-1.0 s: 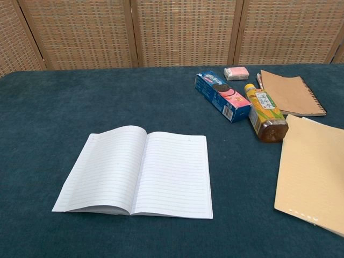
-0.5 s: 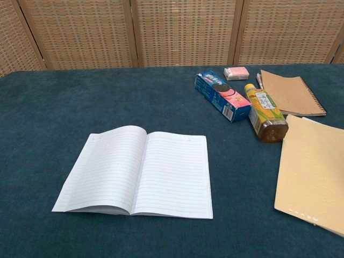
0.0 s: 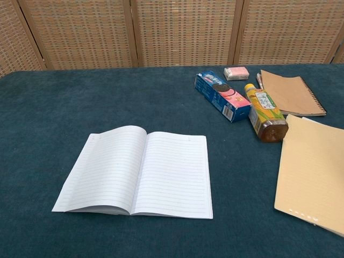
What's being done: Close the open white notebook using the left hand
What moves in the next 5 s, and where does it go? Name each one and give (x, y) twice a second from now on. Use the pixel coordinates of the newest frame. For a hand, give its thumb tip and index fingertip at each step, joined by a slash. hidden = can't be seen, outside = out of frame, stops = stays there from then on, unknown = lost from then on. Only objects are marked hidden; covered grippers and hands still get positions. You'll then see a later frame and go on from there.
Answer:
white lined notebook with yellow spine: (138, 172) (138, 172) (138, 172) (138, 172) (138, 172) (138, 172) (139, 170) (141, 164) (144, 157) (151, 150) (167, 162)
left robot hand: outside outside (31, 198)/(68, 132) (67, 207)/(101, 147) (75, 215)/(110, 156) (78, 217)/(111, 159) (80, 209)/(110, 157) (82, 191)/(112, 144) (87, 168)/(117, 120) (103, 148)/(135, 97) (103, 148)/(135, 94)

